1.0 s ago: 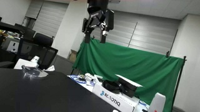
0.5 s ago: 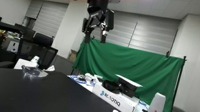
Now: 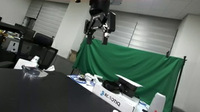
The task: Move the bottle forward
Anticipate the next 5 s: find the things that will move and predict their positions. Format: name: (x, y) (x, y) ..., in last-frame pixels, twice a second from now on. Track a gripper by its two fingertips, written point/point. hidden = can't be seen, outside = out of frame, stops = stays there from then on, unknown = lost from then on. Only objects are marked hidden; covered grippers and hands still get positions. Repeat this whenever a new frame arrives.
gripper: (104, 44)/(90, 44) (119, 60)/(105, 57) (128, 75)/(115, 70) (137, 91)/(124, 85) (136, 101)/(123, 93) (135, 103)/(122, 95) (134, 103)/(121, 95) (127, 110)/(115, 101) outside/(110, 105) outside/(111, 108) outside

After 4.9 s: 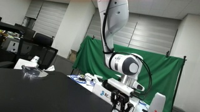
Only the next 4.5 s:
white plastic bottle: (115, 111) (115, 110) (107, 108) (98, 107) (85, 108) (73, 110) (69, 111) hidden hidden hidden
gripper: outside outside/(114, 109) (112, 108)/(107, 103) (103, 107)/(97, 103) (91, 107)/(85, 102) outside/(72, 110) outside outside outside (89, 103)/(74, 92)

